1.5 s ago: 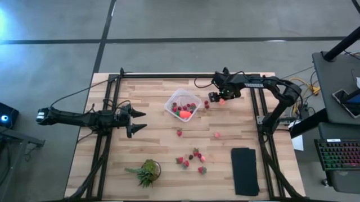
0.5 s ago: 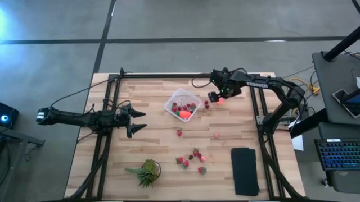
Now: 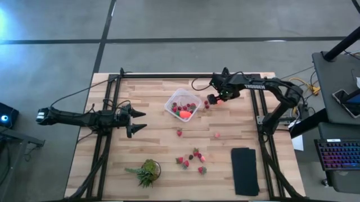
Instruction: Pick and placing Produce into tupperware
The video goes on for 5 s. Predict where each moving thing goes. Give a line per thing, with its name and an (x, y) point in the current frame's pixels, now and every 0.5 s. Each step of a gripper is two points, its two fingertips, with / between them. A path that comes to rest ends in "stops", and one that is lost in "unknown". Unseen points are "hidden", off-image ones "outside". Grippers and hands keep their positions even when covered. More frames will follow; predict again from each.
pink peach: (217, 100) (217, 100) (217, 99) (217, 99) hidden hidden hidden hidden (180, 101) stops
robot's right gripper: (214, 102)/(225, 99) (213, 102)/(224, 99) (213, 102)/(222, 99) (214, 102)/(222, 99) (210, 100)/(218, 98) (188, 90)/(194, 86) (183, 104)/(189, 98) (183, 100)/(190, 92) (207, 93)/(215, 86) (217, 100)/(225, 93) (218, 97)/(226, 91)

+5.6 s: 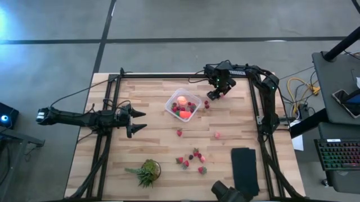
pink raspberry: (222, 96) hidden hidden hidden hidden hidden (186, 105) stops
robot's right gripper: (219, 99)/(224, 95) (220, 98)/(222, 97) (213, 94)/(215, 93) (184, 102)/(185, 100) (181, 103)/(186, 99) (206, 106)/(211, 101) (211, 103)/(217, 100) (208, 102)/(213, 99) (207, 99)/(213, 97) (207, 103)/(213, 99) (204, 104)/(209, 100)

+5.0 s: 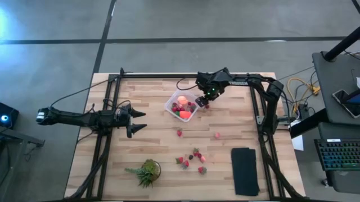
robot's right gripper: (204, 104)/(209, 100) (204, 106)/(208, 103) (204, 104)/(206, 102) (195, 100)/(197, 98) (181, 104)/(183, 101) (179, 101)/(183, 96) (198, 98)/(202, 92) (205, 102)/(209, 96) (204, 108)/(208, 104) (203, 110)/(207, 105) (204, 109)/(207, 106)

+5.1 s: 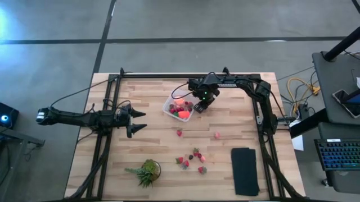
robot's right gripper: (204, 109)/(207, 107) (203, 108)/(205, 107) (183, 102)/(184, 101) (175, 103)/(176, 102) (178, 94)/(182, 89) (184, 89)/(187, 84) (208, 109)/(210, 103) (214, 122)/(216, 117) (222, 125)/(225, 120) (218, 134)/(223, 130) (214, 137)/(218, 133)

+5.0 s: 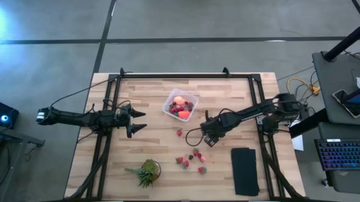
robot's right gripper: (214, 137)/(218, 133) (214, 136)/(216, 134) (186, 117)/(188, 114) (179, 113)/(184, 107) (177, 129)/(183, 123) (178, 131)/(185, 127) (177, 132)/(184, 128) (177, 131)/(184, 128) (178, 131)/(184, 128) (179, 132)/(183, 130) (170, 127)/(174, 125)

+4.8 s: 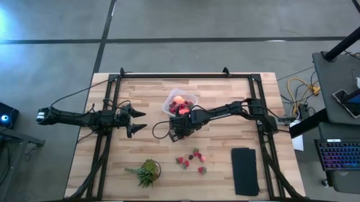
red strawberry: (202, 170) (202, 170) (202, 170) (202, 170) hidden hidden hidden hidden hidden hidden (181, 110)
robot's right gripper: (179, 135)/(183, 134) (175, 103)/(180, 101) (176, 111)/(181, 105) (195, 151)/(194, 142) (207, 174)/(208, 165) (204, 176)/(205, 167) (200, 172)/(202, 163) (200, 170)/(202, 162) (194, 169)/(195, 164) (183, 115)/(187, 111) (179, 110)/(184, 104)

